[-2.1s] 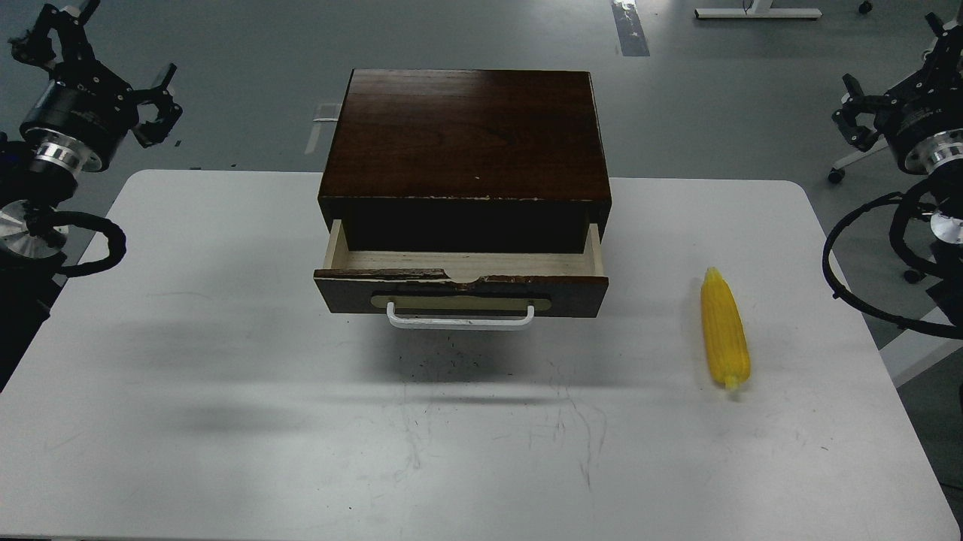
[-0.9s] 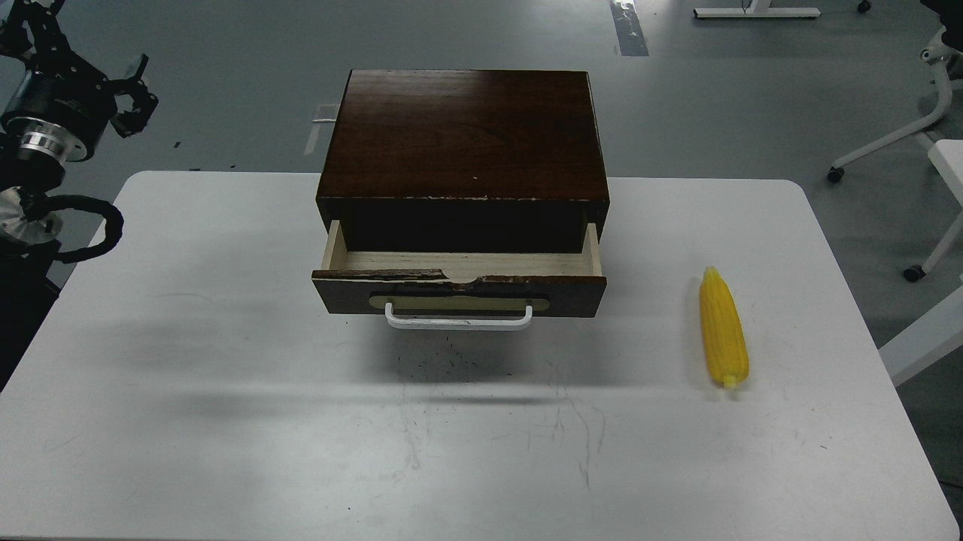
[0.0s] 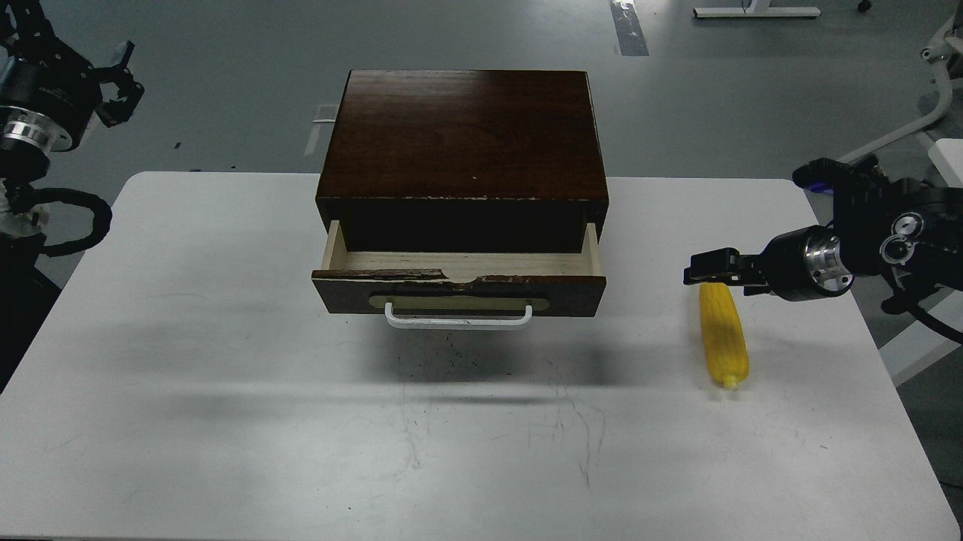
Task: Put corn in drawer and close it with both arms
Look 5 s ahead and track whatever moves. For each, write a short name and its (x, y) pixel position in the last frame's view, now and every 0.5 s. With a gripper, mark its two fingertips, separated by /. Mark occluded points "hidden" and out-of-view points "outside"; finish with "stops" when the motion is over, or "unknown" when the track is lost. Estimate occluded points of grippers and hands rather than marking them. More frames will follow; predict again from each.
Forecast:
yellow corn cob: (725, 331) (728, 332) (735, 315) (733, 169) (580, 35) (509, 117) (449, 208) (466, 245) (477, 245) (479, 257) (477, 261)
robot's left gripper: outside/(98, 31) outside/(79, 31) outside/(82, 34) outside/(77, 34) outside/(66, 31) outside/(53, 25) outside/(31, 22) outside/(18, 22) outside outside outside
robot's right gripper: (687, 275)/(742, 288) (698, 331)/(748, 341) (713, 338)/(726, 341) (773, 159)/(782, 159) (569, 62)/(577, 55) (473, 178)/(476, 165) (493, 231)/(495, 206) (498, 264)/(504, 210) (453, 169)/(493, 106) outside outside

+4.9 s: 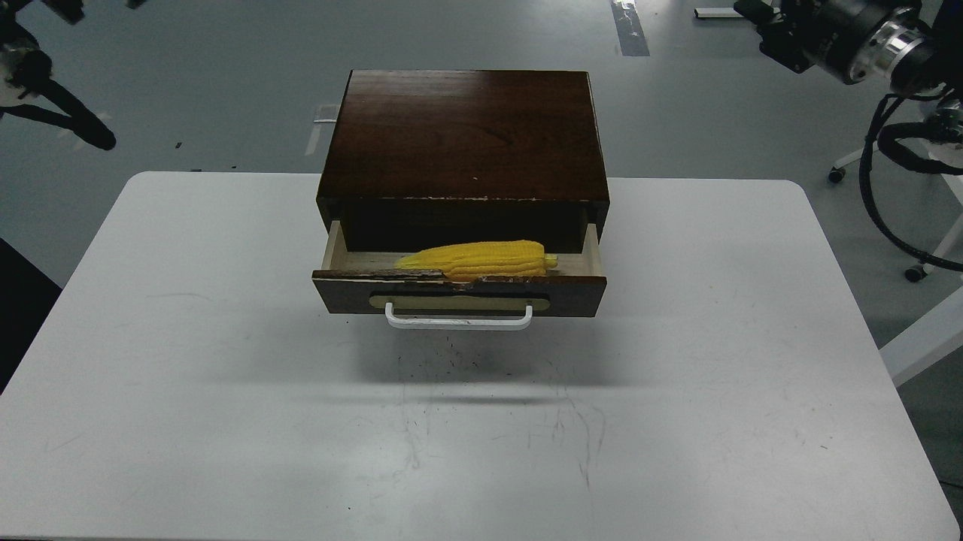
yellow corn cob: (477, 261) (477, 261) (477, 261) (477, 261) (477, 261) (477, 261) (477, 249) (477, 231) hidden hidden hidden
wooden drawer with white handle: (460, 264) (460, 264) (460, 264) (460, 264) (460, 264) (460, 264) (460, 254) (460, 240) (460, 228) (460, 227) (461, 220)
robot's left gripper: outside (498, 79)/(498, 79) (483, 291)/(483, 291) (442, 335)/(442, 335) (423, 344)/(423, 344) (418, 333)/(418, 333) (413, 313)/(413, 313) (405, 287)/(405, 287) (403, 264)/(403, 264) (398, 261)/(398, 261) (405, 251)/(405, 251)
robot's right gripper: outside outside/(840, 51) (911, 33)/(838, 94) outside/(892, 97) outside/(885, 98) (961, 42)/(882, 100) outside/(887, 101) (961, 46)/(884, 103) (961, 47)/(883, 104) (961, 48)/(884, 105) outside/(892, 106)

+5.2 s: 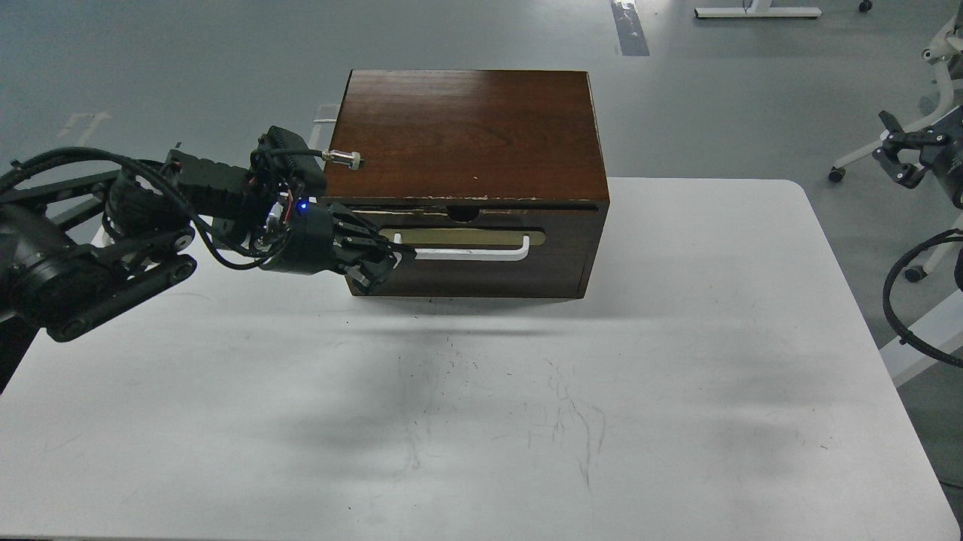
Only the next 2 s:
robot's left gripper: (400, 243)/(400, 243) (413, 230)/(413, 230) (428, 45)/(408, 57) outside outside
robot's right gripper: outside/(894, 105) outside/(893, 105) outside/(912, 88) outside/(928, 75) outside/(931, 63)

